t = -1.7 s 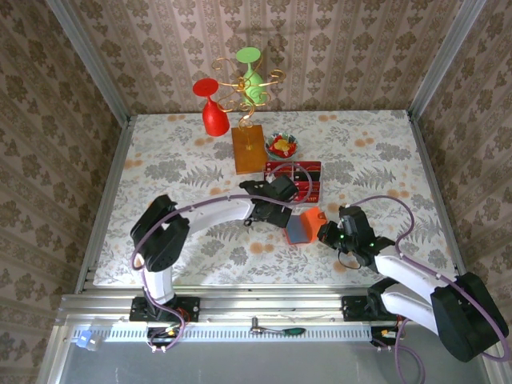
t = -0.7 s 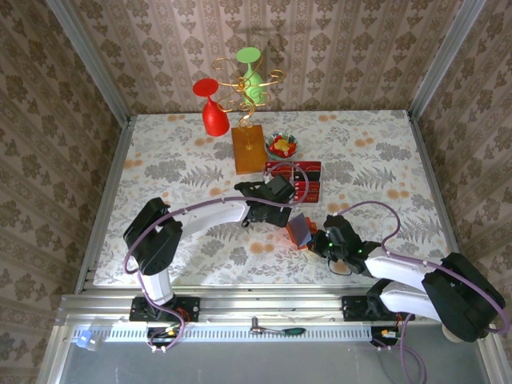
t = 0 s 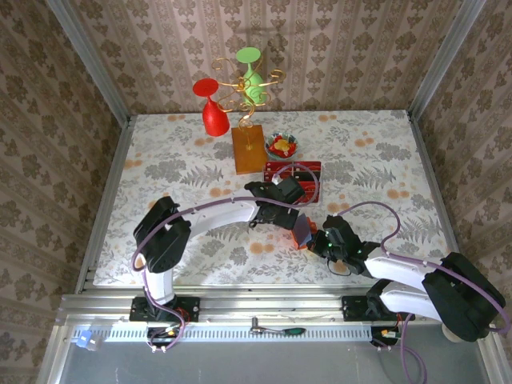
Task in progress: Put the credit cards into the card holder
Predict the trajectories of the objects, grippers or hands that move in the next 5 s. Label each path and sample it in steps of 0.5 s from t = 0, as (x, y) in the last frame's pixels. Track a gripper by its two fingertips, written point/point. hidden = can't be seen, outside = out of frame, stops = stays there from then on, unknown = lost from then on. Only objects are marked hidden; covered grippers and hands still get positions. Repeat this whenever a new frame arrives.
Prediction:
orange card holder: (302, 232) (298, 232) (294, 233) (286, 233) (282, 234) (282, 235) (281, 236) (277, 236) stops
robot's left gripper: (260, 207)/(287, 218) (270, 222)/(289, 227) (280, 223)/(281, 223) (277, 220)/(278, 220) (274, 223)/(275, 223) (274, 222)/(274, 222) (274, 222)/(275, 222) (251, 222)/(263, 228) (249, 224)/(260, 231) (249, 223)/(262, 229) (276, 209)/(291, 211)
robot's right gripper: (308, 241)/(309, 241) (308, 241)/(309, 241) (310, 237)/(314, 239) (316, 231)/(317, 231) (297, 230)/(297, 230) (298, 227)/(299, 228) (288, 227)/(288, 227) stops

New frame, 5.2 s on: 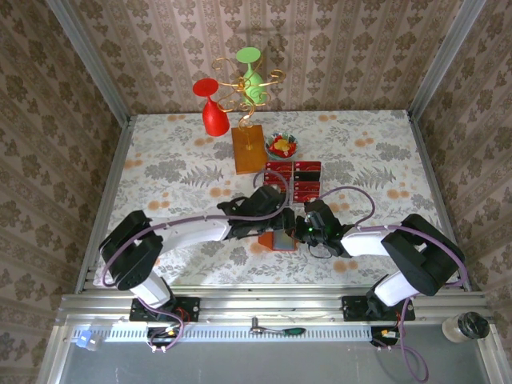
robot's left gripper: (277, 219)/(291, 218) (266, 231)/(279, 228) (262, 230)/(276, 232) stops
robot's right gripper: (287, 229)/(287, 229) (288, 230)/(288, 230) (289, 232)/(290, 232) (294, 230)/(294, 230) (295, 227)/(307, 229) (287, 230)/(301, 229) (300, 228)/(300, 228) (305, 231)/(307, 231) (306, 229)/(313, 229) (293, 222)/(294, 222) (287, 227)/(287, 227)

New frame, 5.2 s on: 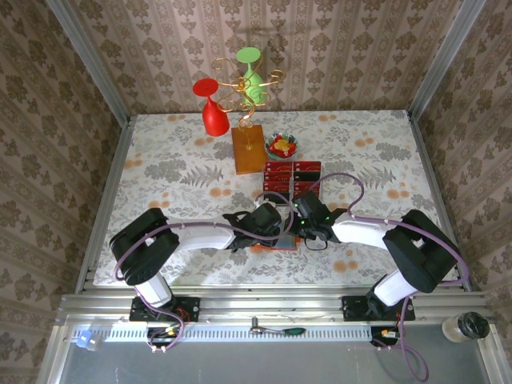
robot's left gripper: (259, 229)/(273, 233) (260, 230)/(274, 232) (260, 228)/(278, 231) (261, 229)/(272, 232) (261, 229)/(272, 232) (260, 229)/(273, 232) (250, 225)/(265, 228) (230, 218)/(246, 219) (228, 218)/(243, 219) (229, 222)/(245, 223) (237, 229)/(254, 232)
robot's right gripper: (287, 227)/(288, 227) (288, 227)/(289, 227) (285, 225)/(285, 226) (283, 226)/(284, 226) (282, 221)/(290, 224) (280, 226)/(287, 228) (272, 223)/(281, 226) (253, 225)/(267, 229) (252, 226)/(264, 231) (261, 231)/(265, 233) (262, 231)/(266, 233)

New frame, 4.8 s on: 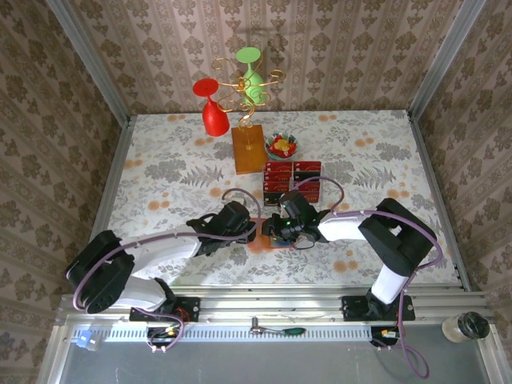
clear rack with red cards: (292, 182) (292, 182) (292, 182) (292, 182) (292, 182) (292, 182) (292, 183) (297, 193) stops
black credit card: (276, 198) (276, 198) (276, 198) (276, 198) (276, 198) (276, 198) (276, 198) (276, 200) (277, 199) (278, 202) (277, 211)
robot's right gripper: (262, 231)/(265, 233) (266, 229)/(270, 231) (282, 191)/(294, 191) (276, 194)/(288, 188) (270, 194)/(281, 186) (270, 196)/(279, 188) (274, 196)/(279, 191) (278, 194)/(279, 193) (279, 195)/(280, 195) stops

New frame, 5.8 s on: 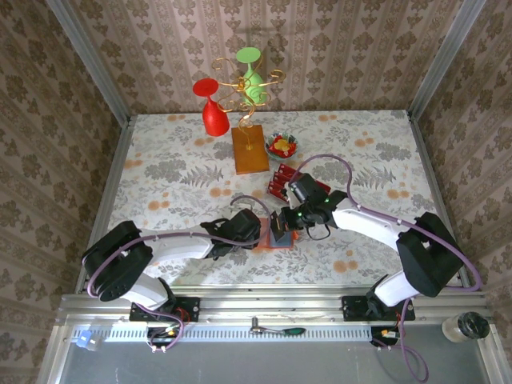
robot's right gripper: (280, 224)/(280, 224) (274, 222)/(274, 222) (275, 227)/(275, 227) (275, 225)/(275, 225) (282, 226)/(282, 226) (275, 222)/(276, 222) (278, 225)/(278, 225) (275, 226)/(276, 226) (276, 229)/(276, 229) (276, 230)/(276, 230) (278, 234)/(279, 234)

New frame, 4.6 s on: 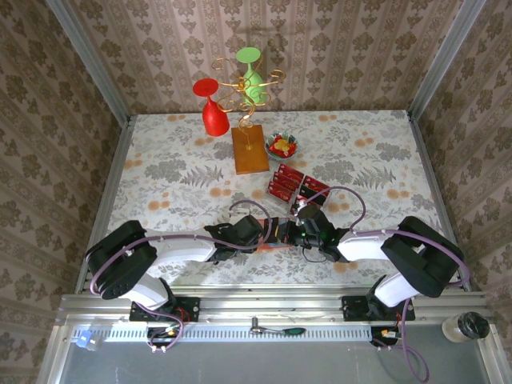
black credit card: (271, 230) (271, 232) (271, 232) (270, 233) (270, 233) (270, 234) (267, 234) (265, 234) (261, 234) (256, 234) (251, 234)
robot's left gripper: (234, 235)/(252, 237) (234, 235)/(252, 237) (234, 235)/(252, 237) (234, 235)/(252, 237) (234, 234)/(252, 236) (234, 235)/(252, 236) (234, 234)/(251, 236) (224, 236)/(242, 237) (223, 235)/(241, 236) (223, 235)/(241, 236) (218, 235)/(235, 235)
robot's right gripper: (277, 231)/(277, 231) (278, 234)/(279, 234) (278, 234)/(279, 234) (276, 235)/(276, 235) (277, 235)/(278, 236) (276, 235)/(277, 235) (270, 235)/(271, 235) (272, 228)/(275, 229) (269, 232)/(270, 232) (257, 233)/(258, 233) (256, 229)/(256, 229)

